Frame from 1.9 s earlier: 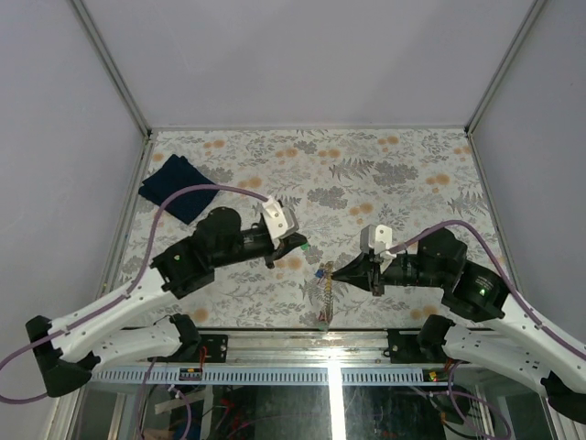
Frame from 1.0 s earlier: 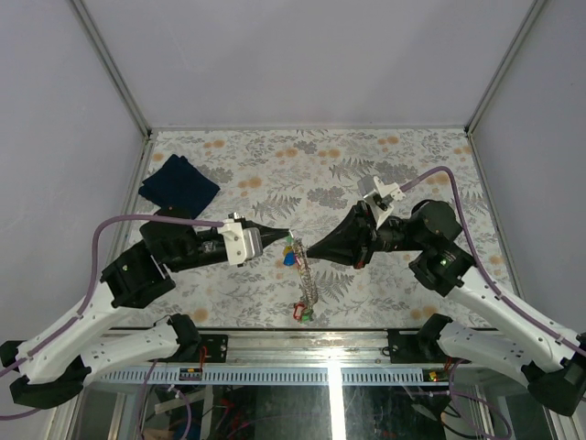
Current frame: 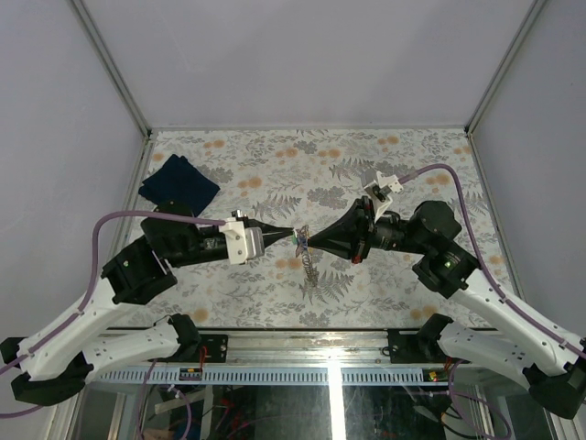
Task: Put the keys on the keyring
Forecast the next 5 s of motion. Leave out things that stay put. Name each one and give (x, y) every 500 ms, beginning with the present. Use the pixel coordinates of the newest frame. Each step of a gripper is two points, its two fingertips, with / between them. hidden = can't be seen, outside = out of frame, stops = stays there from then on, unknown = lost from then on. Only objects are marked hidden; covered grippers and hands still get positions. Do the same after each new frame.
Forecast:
large metal keyring with tagged keys: (306, 254) (306, 257) (306, 256) (307, 254) (308, 249) (311, 249) (312, 241) (319, 250) (319, 245) stops
key with green tag: (295, 237) (295, 240) (296, 243) (297, 244) (297, 244) (299, 241) (304, 234) (311, 237) stops
robot's left gripper: (296, 234)/(296, 234) (300, 237)/(300, 237) (302, 238)/(302, 238) (301, 239)/(301, 240) (301, 240)/(301, 240) (303, 238)/(303, 239) (300, 232)/(302, 242) (308, 220)/(310, 234) (316, 224)/(318, 237) stops
robot's right gripper: (309, 240)/(309, 240) (309, 239)/(309, 239) (309, 237)/(309, 237) (309, 234)/(309, 234) (311, 228)/(311, 228) (313, 226)/(313, 226) (319, 222)/(319, 222) (322, 227)/(322, 227) stops

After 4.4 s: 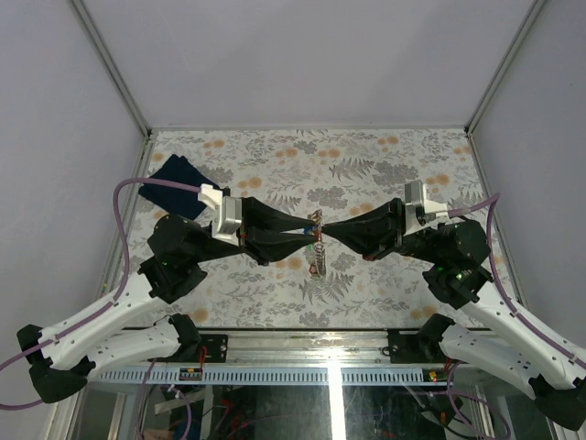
large metal keyring with tagged keys: (319, 244) (320, 245) (321, 247) (321, 249) (321, 250) (308, 254) (305, 258) (305, 258) (305, 258) (310, 258) (314, 257)
key with green tag: (310, 243) (312, 241) (314, 240) (315, 239) (311, 243) (299, 249) (296, 252) (296, 252) (296, 253) (303, 252) (307, 251)
robot's left gripper: (318, 226)/(319, 237) (320, 226)/(321, 237) (322, 228)/(323, 234) (324, 232)/(324, 232) (321, 233)/(321, 234) (308, 242)/(308, 242) (304, 246)/(304, 247) (304, 246)/(304, 247) (304, 247)/(304, 247) (297, 242)/(297, 248) (304, 238)/(305, 248)
robot's right gripper: (324, 226)/(324, 226) (326, 227)/(326, 227) (326, 227)/(326, 227) (327, 228)/(327, 228) (342, 235)/(343, 226) (322, 248)/(322, 240) (311, 246)/(311, 235) (306, 248)/(306, 240) (305, 244)/(305, 244) (311, 242)/(311, 242) (315, 240)/(315, 240)

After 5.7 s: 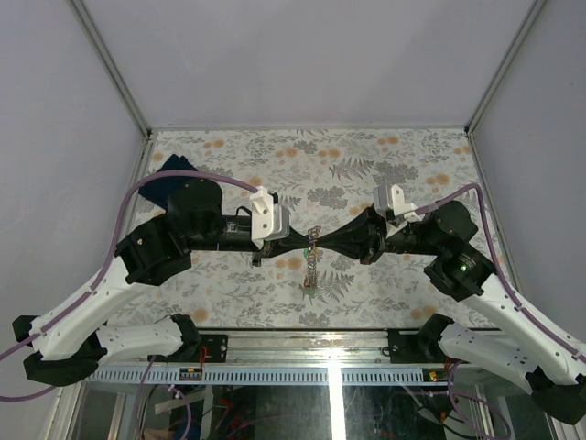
large metal keyring with tagged keys: (312, 258) (315, 256) (318, 255) (320, 253) (325, 254) (323, 255) (320, 254) (316, 256) (312, 257) stops
key with green tag: (307, 251) (309, 249) (312, 247) (313, 243) (315, 241) (317, 243) hidden hidden (303, 252) (299, 252) (297, 252)
robot's left gripper: (312, 245)/(312, 245) (314, 245)/(314, 245) (314, 244)/(314, 244) (310, 242)/(311, 251) (316, 236)/(317, 247) (322, 234)/(322, 243) (326, 241)/(326, 243) (328, 241)/(328, 242) (313, 247)/(313, 247) (308, 247)/(308, 247) (308, 246)/(308, 246)
robot's right gripper: (316, 241)/(316, 241) (321, 239)/(321, 239) (321, 234)/(321, 234) (325, 232)/(325, 232) (327, 232)/(327, 232) (326, 236)/(326, 236) (326, 236)/(326, 236) (332, 238)/(333, 229) (321, 243)/(321, 233) (312, 249)/(312, 239) (309, 250)/(308, 241)

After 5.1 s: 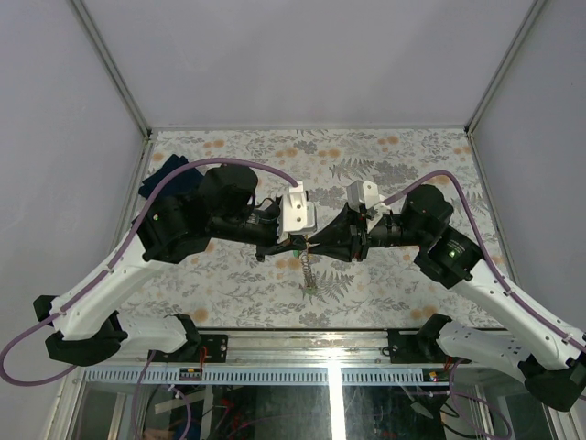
key with green tag: (297, 252) (301, 249) (305, 247) (308, 247) (310, 248) hidden (309, 247) (304, 248) hidden hidden hidden
robot's left gripper: (308, 246)/(308, 246) (308, 243)/(308, 248) (308, 241)/(309, 250) (311, 234)/(312, 244) (317, 239)/(317, 247) (319, 244)/(319, 245) (318, 240)/(318, 240) (309, 239)/(309, 240) (305, 246)/(305, 246) stops
robot's right gripper: (309, 249)/(308, 241) (309, 243)/(309, 243) (316, 238)/(316, 238) (317, 238)/(317, 238) (320, 239)/(320, 239) (320, 240)/(320, 240) (324, 244)/(324, 234) (317, 245)/(317, 233) (310, 244)/(310, 233) (308, 248)/(308, 237) (307, 244)/(306, 240)

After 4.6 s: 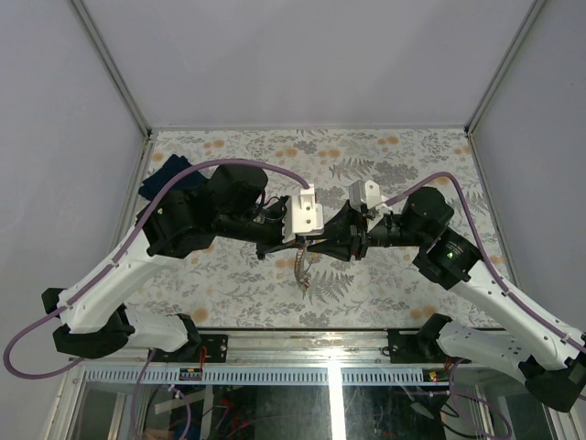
large metal keyring with tagged keys: (303, 258) (306, 258) (309, 260) (309, 258) (311, 259) (313, 260) (313, 260) (318, 263) (321, 261) (320, 255) (319, 249)
key with green tag: hidden hidden (305, 248) (305, 253) (306, 253) (307, 253) (308, 253) hidden hidden hidden (308, 224)
robot's left gripper: (305, 244)/(305, 244) (305, 244)/(305, 244) (302, 240)/(302, 248) (306, 241)/(306, 250) (309, 244)/(309, 249) (310, 243)/(310, 248) (312, 247)/(312, 248) (314, 245)/(314, 245) (315, 245)/(315, 245) (314, 243)/(314, 243) (314, 234)/(315, 239)
robot's right gripper: (308, 247)/(307, 237) (307, 242)/(307, 242) (313, 243)/(313, 243) (315, 244)/(315, 244) (315, 245)/(315, 245) (315, 245)/(315, 245) (316, 245)/(316, 245) (319, 245)/(319, 245) (324, 242)/(324, 242) (321, 235)/(321, 235) (322, 224)/(322, 224)

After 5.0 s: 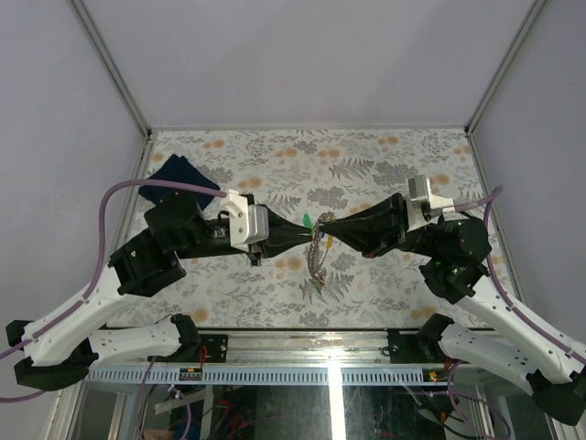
large metal keyring with tagged keys: (319, 249) (319, 243) (320, 245) (320, 249) (321, 252) (320, 251) (310, 260) (315, 252) (318, 252) (319, 254) (321, 257)
key with green tag: (308, 223) (311, 236) (310, 240) hidden (311, 245) (309, 246) (304, 248) (307, 248) (307, 248) (311, 248) (315, 248)
robot's left gripper: (314, 234)/(315, 238) (306, 229)/(308, 240) (313, 222)/(315, 234) (319, 224)/(321, 234) (323, 231)/(323, 232) (324, 232)/(324, 233) (318, 239)/(318, 239) (316, 238)/(316, 239) (317, 237)/(317, 241) (312, 237)/(312, 247) (318, 241)/(318, 250)
robot's right gripper: (322, 224)/(322, 224) (324, 222)/(324, 222) (323, 225)/(323, 225) (324, 228)/(324, 228) (323, 228)/(323, 228) (328, 231)/(329, 219) (319, 234)/(320, 221) (316, 241)/(317, 233) (319, 238)/(319, 238) (328, 244)/(328, 244) (327, 244)/(327, 244)

